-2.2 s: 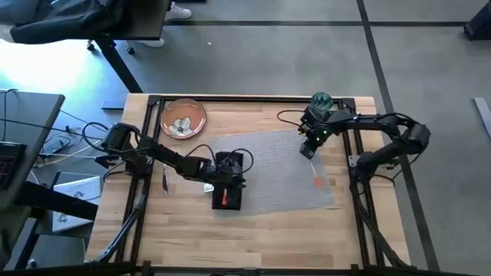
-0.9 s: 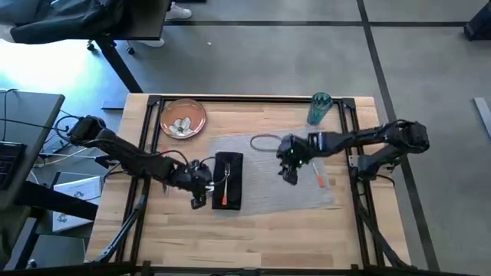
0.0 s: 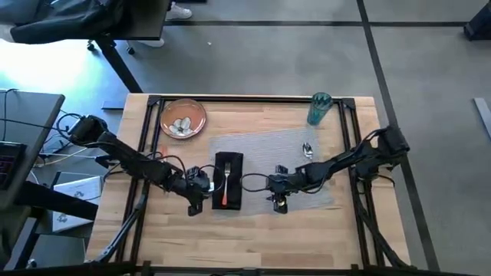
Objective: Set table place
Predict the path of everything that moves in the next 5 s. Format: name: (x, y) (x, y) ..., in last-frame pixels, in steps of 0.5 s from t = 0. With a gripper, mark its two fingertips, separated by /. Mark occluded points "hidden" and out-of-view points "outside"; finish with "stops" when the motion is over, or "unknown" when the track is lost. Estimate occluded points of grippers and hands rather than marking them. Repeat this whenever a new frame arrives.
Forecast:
gray placemat: (269, 171) (269, 171) (269, 171) (269, 171) (269, 171) (268, 175) (262, 180) (258, 182) stops
black folded napkin: (227, 181) (227, 181) (228, 181) (229, 182) (229, 182) (228, 185) (219, 187) (214, 187) stops
fork with orange handle: (226, 184) (226, 184) (227, 185) (228, 186) (229, 186) (226, 189) (217, 191) (212, 190) stops
spoon with orange handle: (315, 165) (315, 165) (315, 165) (315, 165) (315, 165) (313, 169) (307, 177) (303, 181) stops
knife with orange handle: (165, 170) (165, 170) (165, 170) (165, 170) (165, 170) (165, 170) (165, 170) (165, 170) (165, 170) (166, 170) (171, 192)
left gripper: (212, 196)/(212, 186) (215, 203)/(215, 196) (218, 205)/(218, 201) (219, 206)/(219, 203) (219, 207)/(219, 204) (217, 210)/(217, 207) (207, 211)/(208, 207) (194, 207)/(196, 201) (181, 200)/(186, 191) (180, 200)/(186, 192) (183, 219)/(189, 211)
right gripper: (272, 199)/(272, 189) (272, 198)/(272, 193) (272, 198)/(272, 194) (272, 198)/(272, 195) (276, 199)/(276, 196) (278, 203)/(278, 200) (274, 207)/(274, 204) stops

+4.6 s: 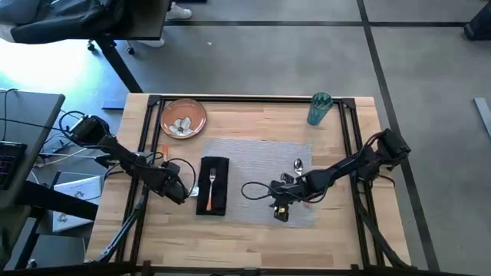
knife with orange handle: (166, 170) (173, 198) (174, 200) stops
left gripper: (181, 201)/(186, 192) (183, 223)/(190, 215) (177, 221)/(186, 214) (175, 217)/(185, 210) (174, 213)/(184, 207) (172, 211)/(184, 205) (172, 211)/(185, 205) (172, 212)/(185, 205) (173, 213)/(184, 206) stops

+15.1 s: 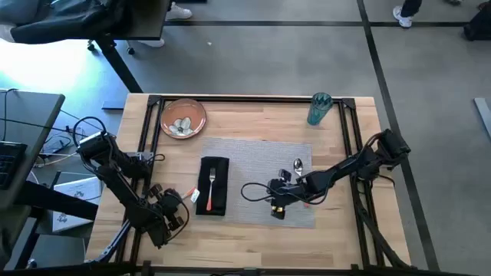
left gripper: (168, 222)/(178, 216) (168, 222)/(178, 216) (167, 215)/(176, 207) (173, 210)/(180, 200) (175, 210)/(181, 200) (175, 210)/(181, 200) (175, 211)/(181, 201) (175, 211)/(180, 200) (171, 209)/(174, 198) (174, 204)/(174, 195) (177, 203)/(177, 197)
right gripper: (268, 202)/(268, 199) (268, 202)/(268, 199) (268, 202)/(268, 199) (268, 202)/(268, 199) (268, 202)/(268, 199) (268, 202)/(268, 199) (268, 202)/(268, 199) (267, 202)/(267, 198) (265, 201)/(265, 195) (263, 200)/(264, 190) (262, 199)/(264, 187)

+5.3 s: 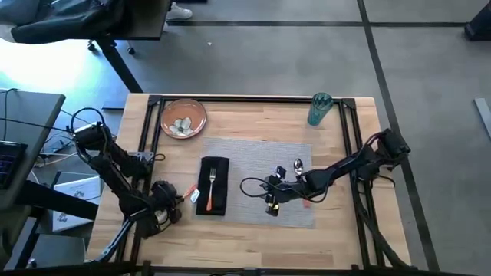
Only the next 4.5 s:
knife with orange handle: (176, 204) (180, 209) (180, 211) stops
left gripper: (179, 205)/(177, 199) (182, 211)/(179, 205) (177, 218)/(174, 213) (175, 222)/(171, 218) (175, 223)/(171, 219) (175, 224)/(171, 220) (178, 226)/(172, 219) (182, 226)/(176, 218) (187, 227)/(180, 217) (186, 222)/(185, 211)
right gripper: (262, 199)/(264, 186) (262, 199)/(263, 186) (237, 200)/(238, 186) (206, 201)/(206, 188) (190, 203)/(190, 192) (189, 203)/(189, 194) (193, 203)/(192, 193) (198, 202)/(197, 191) (204, 201)/(202, 189) (213, 210)/(210, 197)

